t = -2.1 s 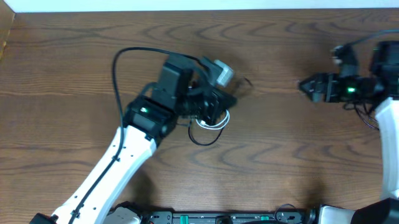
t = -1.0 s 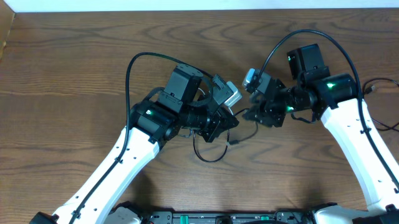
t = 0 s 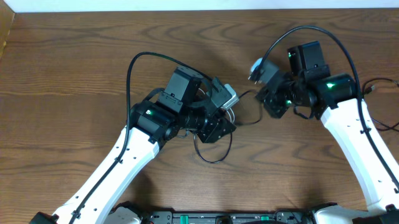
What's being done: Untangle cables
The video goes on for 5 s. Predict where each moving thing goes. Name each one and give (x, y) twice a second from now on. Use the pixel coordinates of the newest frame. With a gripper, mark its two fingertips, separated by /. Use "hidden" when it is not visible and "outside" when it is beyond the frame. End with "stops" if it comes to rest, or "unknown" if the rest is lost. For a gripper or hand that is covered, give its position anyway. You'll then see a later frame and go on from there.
black cable: (225, 126) (248, 114) (262, 106) (264, 105) (264, 105) (264, 106) (285, 101) (306, 96) (321, 89) (350, 96) (368, 103)
white cable: (218, 110) (226, 112) (235, 114) (237, 114) (237, 114) (237, 116) (195, 101) (153, 85) (164, 88) (184, 94) (185, 94)
robot's left gripper: (225, 116)/(235, 129) (207, 112)/(224, 131) (213, 114)/(230, 127) (210, 113)/(231, 114) (218, 121)/(230, 120) (223, 120)/(224, 120) (156, 85)/(157, 85) (93, 85)/(94, 84) (157, 89)/(158, 89) (171, 93)/(172, 93) (171, 93)/(172, 93)
robot's right gripper: (259, 97)/(259, 97) (331, 97)/(331, 97) (333, 102)/(333, 102) (333, 103)/(333, 103) (333, 103)/(333, 103) (333, 104)/(333, 104) (359, 110)/(359, 110) (390, 118)/(390, 118) outside outside outside

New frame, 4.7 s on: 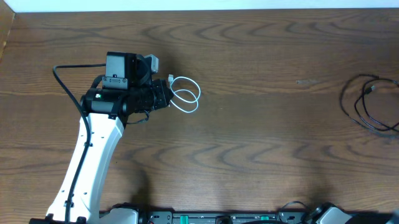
white cable: (185, 94) (185, 95) (209, 97) (241, 103) (233, 105) (229, 106) (234, 108) (234, 111) (232, 111) (232, 109) (231, 107)
robot's left gripper: (171, 93)/(172, 93) (171, 94)/(172, 94) (193, 86)/(194, 86) (237, 103)/(238, 103) (219, 94)/(220, 95) (206, 98)/(207, 98) (224, 97)/(225, 98) (223, 99)/(224, 100) (216, 95)/(217, 95) (215, 94)/(216, 94) (218, 83)/(219, 84)
robot's right gripper: outside outside (332, 72)/(350, 83) (269, 90)/(288, 90) (241, 103)/(257, 98) (238, 102)/(254, 97) (235, 100)/(248, 95) (273, 105)/(297, 106) (242, 106)/(261, 105) (225, 113)/(240, 113) (225, 117)/(242, 117)

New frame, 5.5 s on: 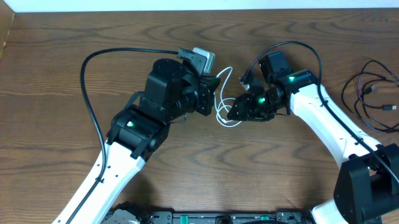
white cable: (229, 103) (224, 101) (223, 125) (259, 108) (330, 79) (366, 85) (360, 99) (353, 103) stops
robot's left gripper: (217, 79)/(218, 79) (218, 76)/(219, 76) (197, 93)/(210, 95) (181, 108)/(196, 109) (180, 110)/(195, 112) stops
robot's right gripper: (229, 117)/(240, 118) (222, 119)/(226, 120) (241, 122)/(241, 122) (292, 88)/(292, 88) (398, 27)/(398, 27) outside outside (389, 51)/outside (358, 80)/(379, 100) (354, 87)/(363, 107) (367, 88)/(367, 88)

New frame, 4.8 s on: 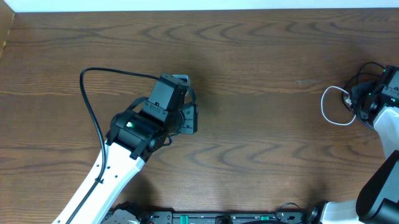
white cable: (349, 105) (362, 102) (389, 100) (388, 98) hidden (387, 98) stops
robot's left gripper: (178, 111)/(196, 113) (177, 112)/(196, 114) (177, 112)/(196, 114) (178, 112)/(196, 114) (182, 101)/(202, 103) (184, 114)/(203, 116) (150, 135)/(174, 135) (144, 134)/(169, 131) (108, 147)/(144, 141) (104, 154)/(139, 148) (104, 154)/(139, 148)
robot's right gripper: (360, 94)/(361, 98) (395, 70)/(395, 70) outside outside (350, 72)/(365, 94) (284, 98)/(311, 105) (281, 126)/(312, 130) (282, 127)/(315, 129) (286, 133)/(322, 134) (286, 134)/(322, 135) (290, 133)/(326, 135)

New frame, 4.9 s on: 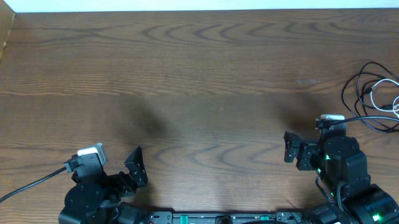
robot's left gripper: (104, 154)/(139, 148) (104, 154)/(139, 148) (104, 154)/(139, 148) (104, 154)/(139, 148) (104, 154)/(139, 148) (104, 154)/(139, 148) (104, 154)/(139, 148) (104, 154)/(139, 148) (99, 157)/(135, 149) (101, 153)/(130, 140) (109, 133)/(136, 124)
robot's right gripper: (287, 134)/(322, 135) (311, 126)/(345, 136) (315, 117)/(350, 123) (315, 118)/(348, 125) (305, 123)/(341, 126) stops

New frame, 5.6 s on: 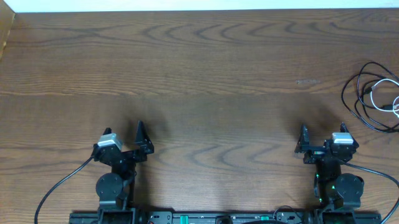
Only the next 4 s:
robot's left gripper: (110, 128)/(141, 123) (118, 126)/(151, 126) (129, 124)/(161, 130) stops

